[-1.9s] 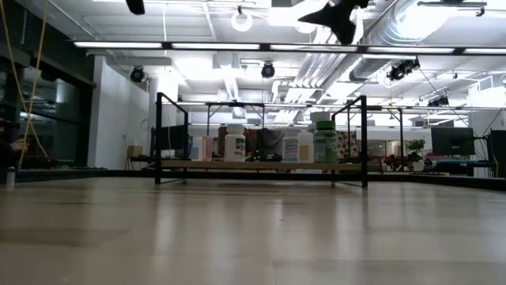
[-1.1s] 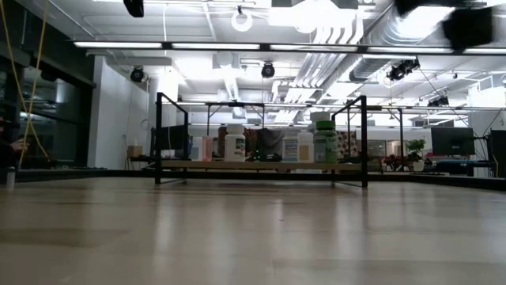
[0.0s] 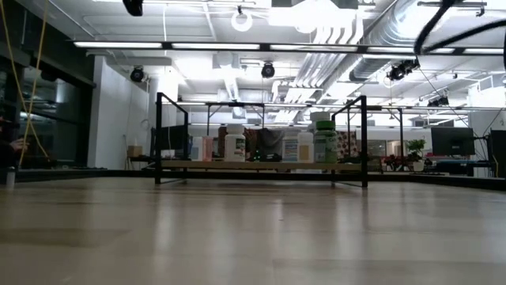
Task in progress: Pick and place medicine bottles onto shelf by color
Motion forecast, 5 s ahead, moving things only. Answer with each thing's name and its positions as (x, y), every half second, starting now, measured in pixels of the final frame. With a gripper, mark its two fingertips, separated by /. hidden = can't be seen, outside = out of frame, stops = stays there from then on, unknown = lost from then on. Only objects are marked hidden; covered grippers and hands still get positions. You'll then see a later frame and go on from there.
small white medicine bottle: hidden hidden hidden (473, 76) (347, 83) (264, 101) (266, 125) (268, 149) (281, 147) (300, 166) (300, 167)
robot's right gripper: outside outside outside outside (290, 72)/(299, 80) (263, 120)/(271, 121) (270, 144)/(281, 144) (267, 146)/(278, 147) (263, 145)/(279, 146) (259, 129)/(273, 130) (263, 104)/(273, 104)

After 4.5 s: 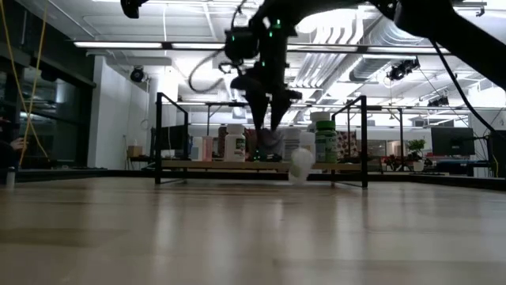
small white medicine bottle: (300, 166) (300, 167) (300, 168) (296, 168) (298, 168) (297, 168) (294, 156) (283, 98) (260, 75) (247, 67) (240, 56)
robot's left gripper: outside outside outside outside outside outside outside (190, 9)/outside (232, 47)/(234, 22) (240, 64)/(243, 46) (247, 51)/(247, 29)
robot's right gripper: (259, 129)/(273, 130) (263, 104)/(273, 104) (327, 124)/(339, 127) (342, 129)/(347, 139) (310, 164)/(317, 167) (293, 188)/(301, 190) (278, 186)/(283, 187) (281, 107)/(283, 111) (251, 96)/(253, 98) (236, 83)/(239, 87) (228, 72)/(230, 77)

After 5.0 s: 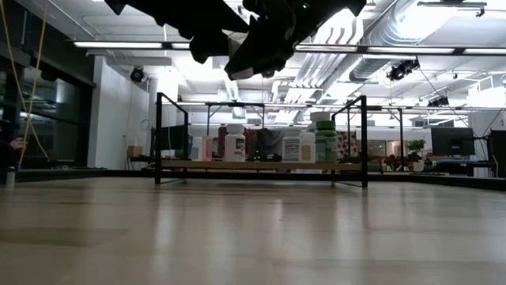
small white medicine bottle: (240, 56) (229, 53) (218, 51) (201, 30) (188, 2) (191, 4) hidden hidden (213, 2) (212, 4) (215, 8)
robot's left gripper: (247, 51)/(247, 29) (245, 52)/(244, 39) (241, 54)/(241, 45) (201, 15)/(201, 3) outside (191, 1)/outside outside (210, 7)/outside (209, 8)/outside (208, 11)/outside (211, 16)/outside
robot's right gripper: (228, 72)/(230, 77) (228, 72)/(230, 77) (239, 70)/(244, 80) (286, 88)/(287, 103) (241, 1)/(244, 33) outside/(224, 6) outside/(226, 3) outside/(222, 11) outside/(222, 11) outside/(223, 13) outside/(222, 18)

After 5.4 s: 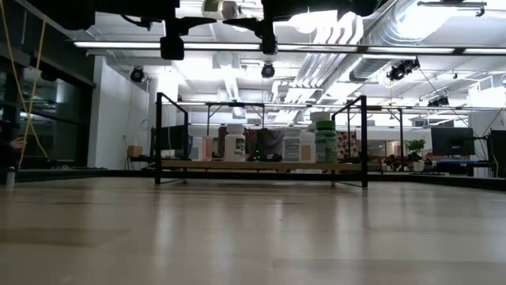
small white medicine bottle: (220, 9) (220, 7) (223, 0) (253, 39) (265, 109) (266, 125) (268, 141) (268, 148) stops
robot's left gripper: (216, 18)/(216, 1) (216, 17)/(216, 0) (210, 3)/outside outside outside outside outside outside outside outside outside
robot's right gripper: outside/(223, 21) (221, 0)/(223, 16) outside/(232, 5) (253, 35)/(260, 44) (262, 115)/(271, 117) (270, 145)/(279, 146) (266, 145)/(279, 146) (271, 136)/(284, 138) (297, 120)/(304, 129) (282, 0)/(284, 29) outside/(278, 10)

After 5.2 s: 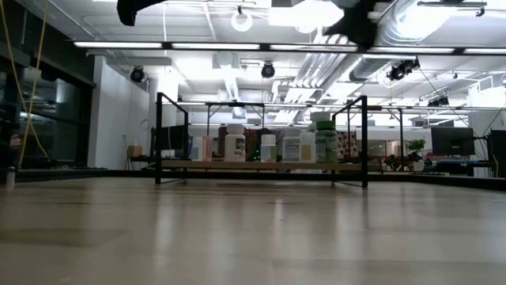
large white bottle with barcode: hidden hidden hidden hidden hidden hidden (352, 53) (265, 97) (277, 122) (286, 141) (283, 141)
robot's right gripper: (323, 2)/(323, 35) outside outside outside outside outside (321, 13)/(334, 41) (273, 93)/(281, 98) (285, 124)/(293, 126) (287, 129)/(298, 131) (279, 131)/(290, 133)

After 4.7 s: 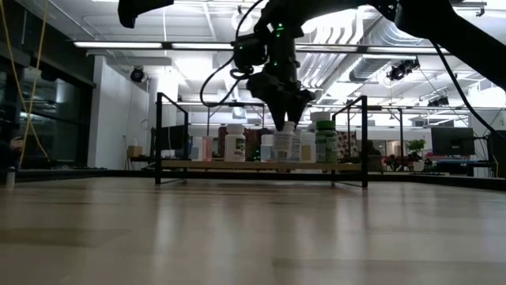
robot's right gripper: (282, 130)/(293, 132) (279, 127)/(288, 130) (262, 100)/(268, 104) (306, 64)/(313, 79) (332, 1)/(336, 30) (380, 5)/(386, 41) (379, 38)/(390, 71) (461, 54)/(476, 90) outside outside outside

